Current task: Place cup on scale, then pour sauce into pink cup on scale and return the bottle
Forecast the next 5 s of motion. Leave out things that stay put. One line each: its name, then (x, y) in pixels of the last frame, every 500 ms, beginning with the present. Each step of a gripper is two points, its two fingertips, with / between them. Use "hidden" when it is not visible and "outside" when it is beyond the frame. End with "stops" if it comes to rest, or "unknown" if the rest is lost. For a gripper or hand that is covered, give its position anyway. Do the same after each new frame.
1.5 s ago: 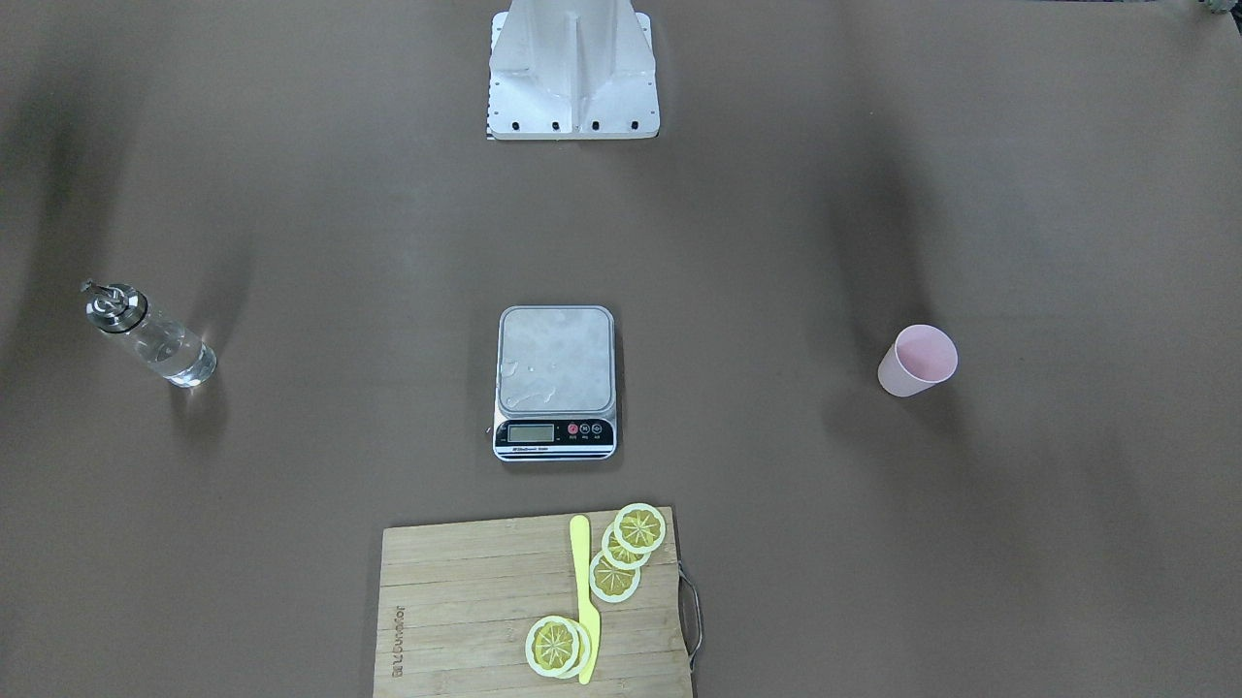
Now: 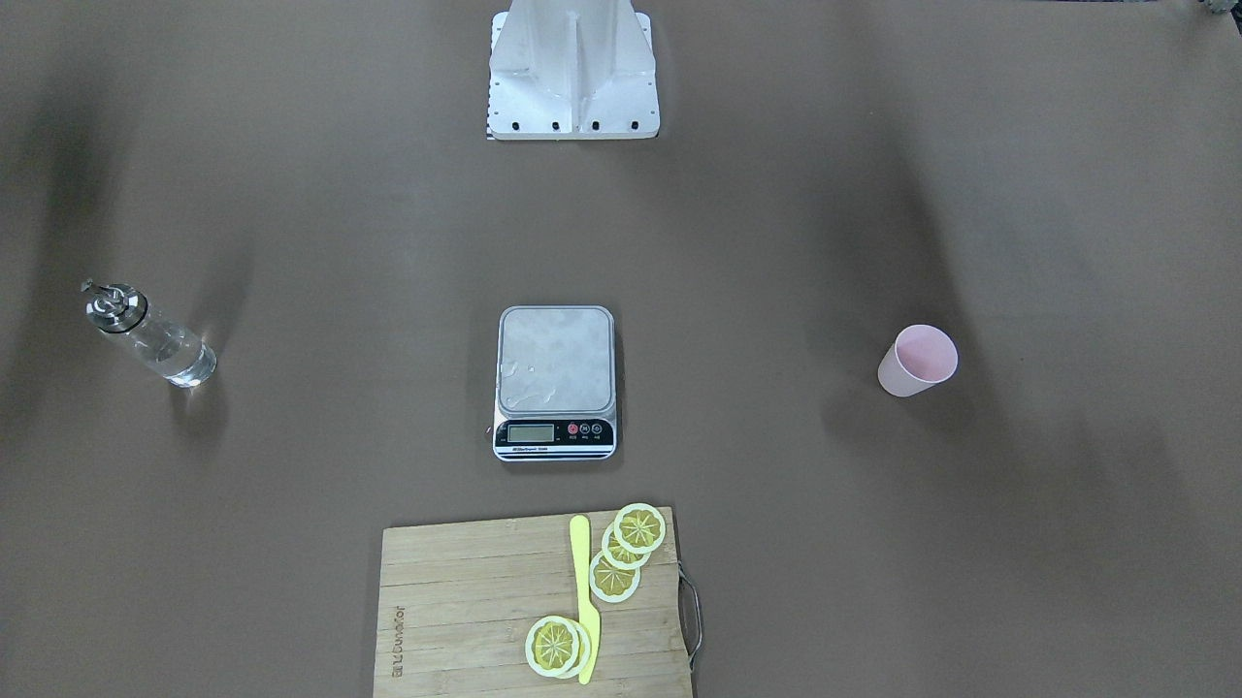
pink cup: (916, 361) (916, 361) (916, 361) (916, 361) (916, 361) (916, 361) (916, 361) (916, 361) (873, 361) (813, 362) (753, 362)
robot's left gripper: outside outside outside outside/(1184, 332) (1072, 371)/(1002, 353) (1005, 373)/(941, 357) (965, 369)/(923, 358) (951, 367)/(932, 362) (935, 363)/(934, 362) (868, 367)/(866, 367) (774, 364)/(772, 364)

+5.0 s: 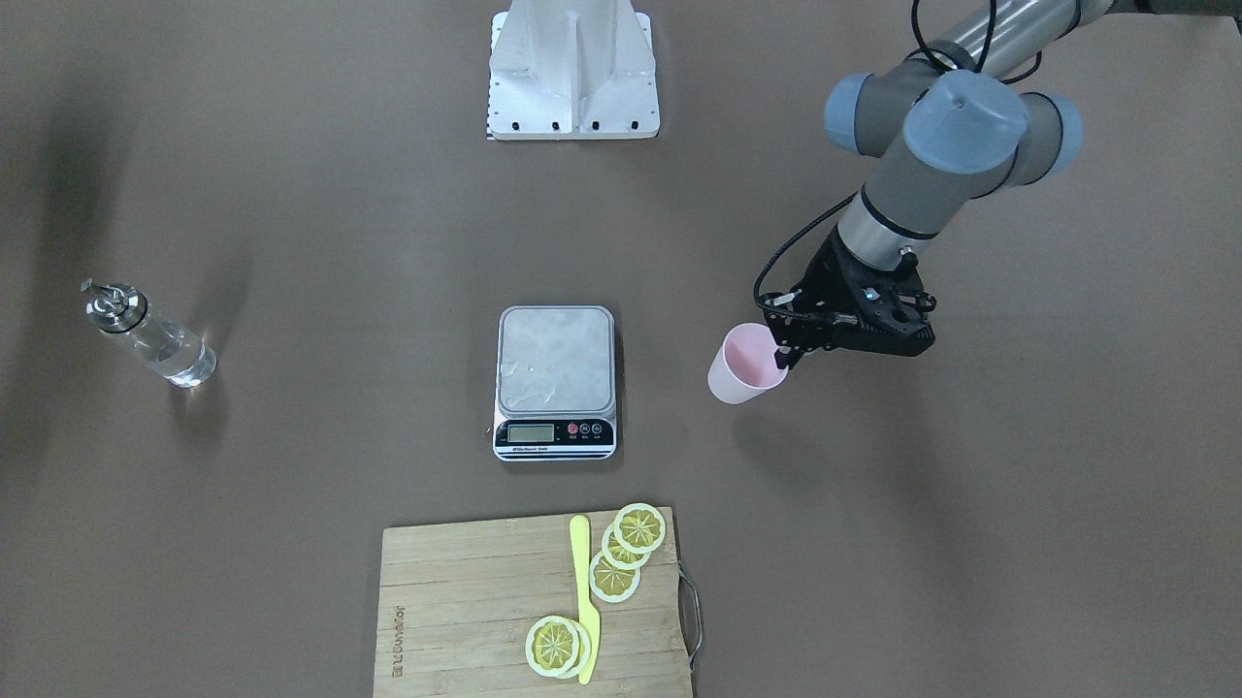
pink cup: (747, 363) (664, 356) (602, 350) (583, 348) (565, 345) (551, 343) (549, 341) stops
robot's left gripper: (767, 363)/(765, 363) (691, 347)/(689, 347) (620, 360)/(618, 360) (594, 361)/(592, 361) (587, 347)/(585, 346) (585, 341)/(583, 341) (581, 339)/(580, 339) (578, 336)/(576, 336) (578, 337)/(571, 335) (602, 327)/(542, 313) (735, 319)/(654, 295)

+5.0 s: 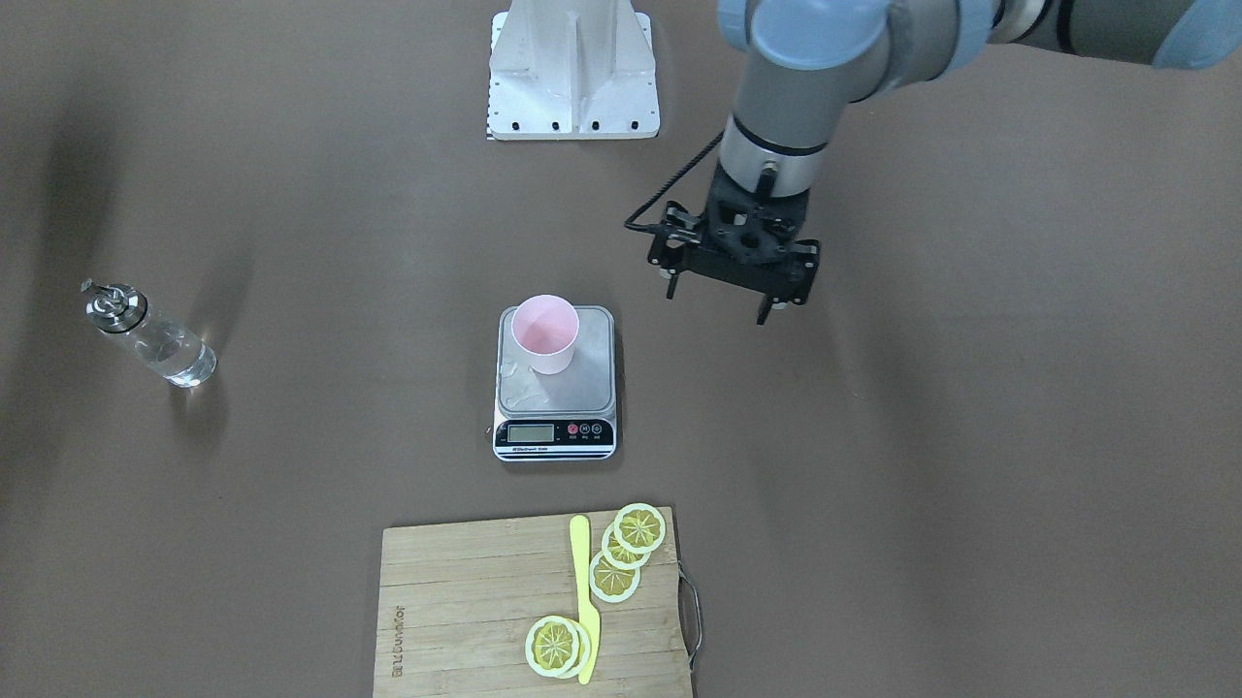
robot's left gripper: (754, 320)/(673, 296) (1004, 336)/(918, 303) outside outside outside outside outside outside stops
robot's right gripper: outside outside outside outside outside (64, 268)/outside (124, 292)/(56, 343) (153, 317)/(89, 368) (166, 324)/(103, 374) (185, 313)/(125, 364) (197, 319)/(138, 370)

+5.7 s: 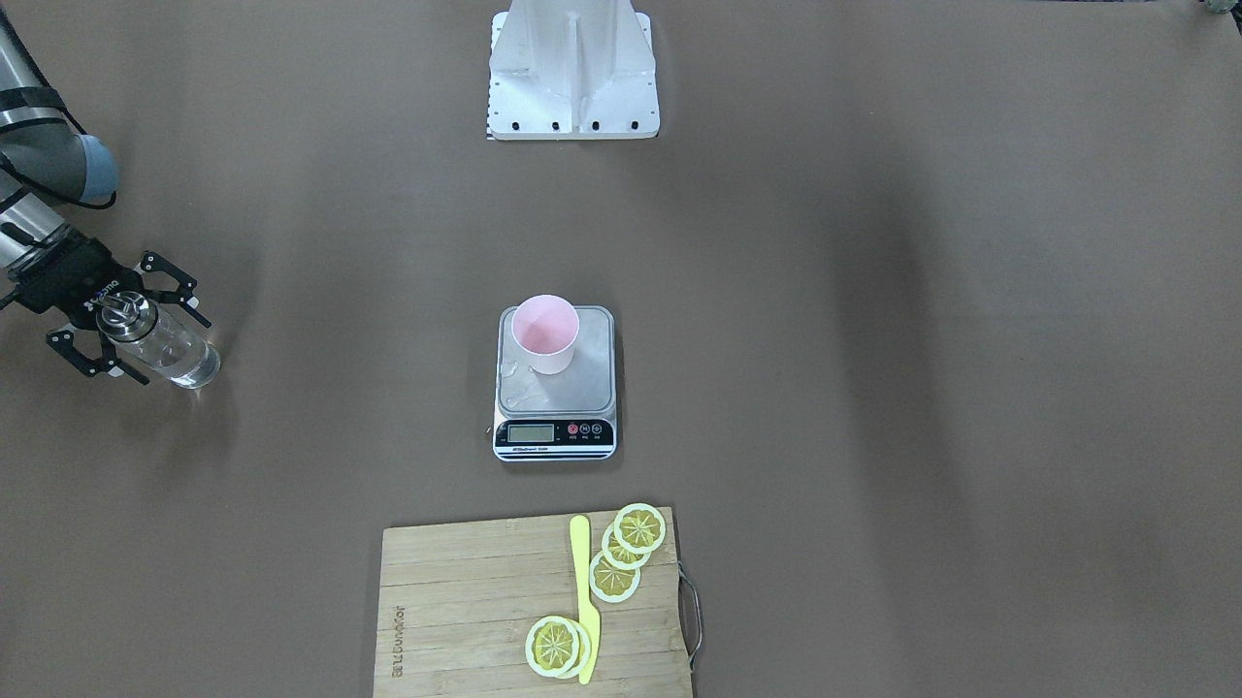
clear glass bottle with metal spout: (161, 341) (158, 342) (154, 343) (153, 346) (161, 358) (185, 348) (249, 335) (310, 321) (359, 304) (378, 292) (377, 284)
robot's right gripper: (207, 330)/(148, 381) (204, 332)/(160, 373) (200, 332)/(160, 370) (194, 344)/(153, 382) (202, 357)/(157, 393) (226, 348)/(175, 381) (287, 339)/(239, 369) (330, 331)/(286, 359) (368, 311)/(328, 337) (382, 297)/(345, 321) (372, 287)/(337, 309)

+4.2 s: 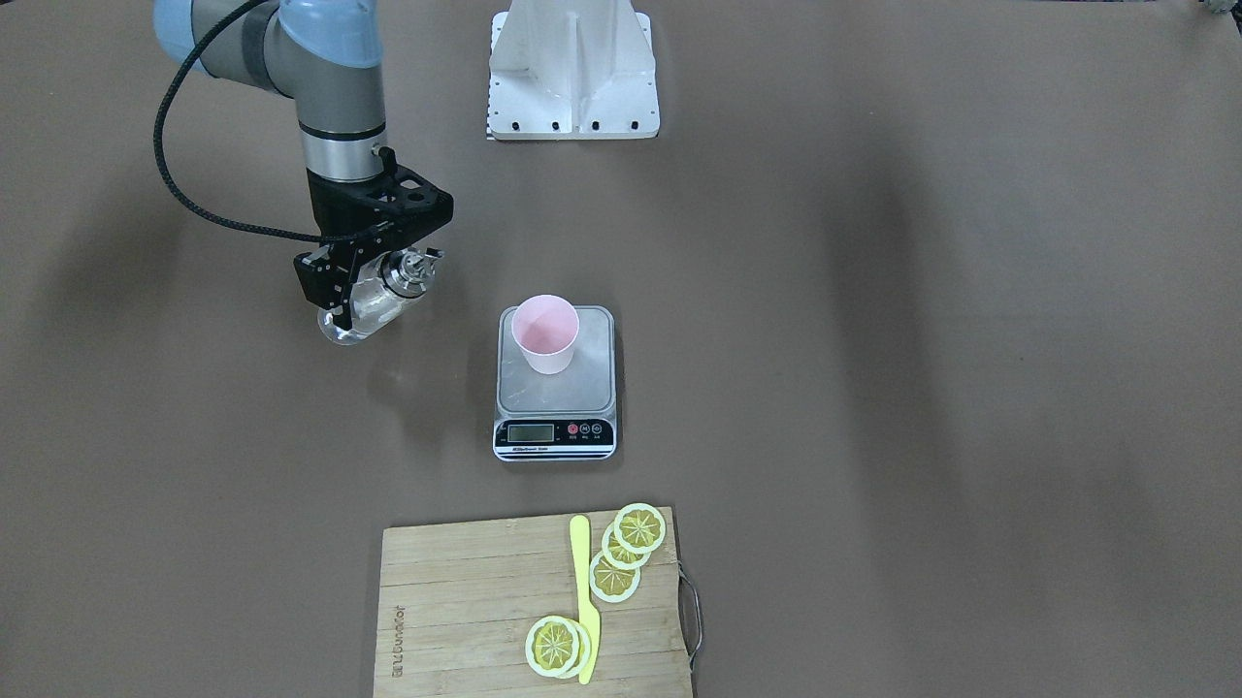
clear glass bottle with metal spout: (378, 297) (377, 289) (378, 283) (383, 282) (390, 282) (397, 282) (394, 277) (390, 272) stops
robot's right gripper: (382, 304)/(344, 329) (380, 292)/(343, 315) (365, 282)/(331, 303) (361, 283)/(332, 303) (370, 282)/(346, 305) (374, 281)/(352, 304) (371, 275)/(350, 299) (365, 268)/(346, 292) (354, 258)/(334, 282) stops

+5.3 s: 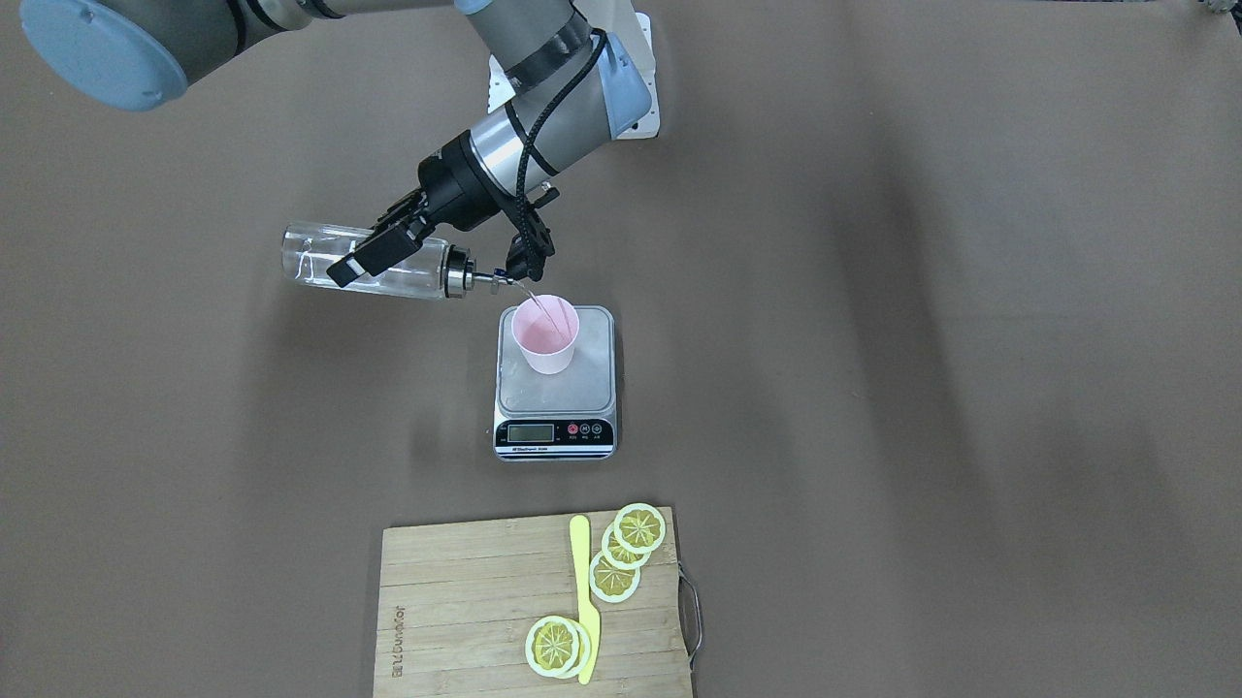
clear glass bottle with metal spout: (384, 264) (389, 278) (395, 291) (378, 306) (346, 331) (297, 374) (242, 378) (197, 377) (181, 364) (185, 362) (193, 361)
robot's right gripper: (353, 255)/(333, 280) (363, 266)/(342, 291) (376, 291)/(353, 315) (364, 300)/(332, 325) (349, 323)/(306, 351) (298, 366)/(245, 401) (251, 383)/(197, 424) (227, 373)/(176, 415) (217, 361)/(168, 402) (215, 376)/(168, 417) (235, 363)/(193, 403)

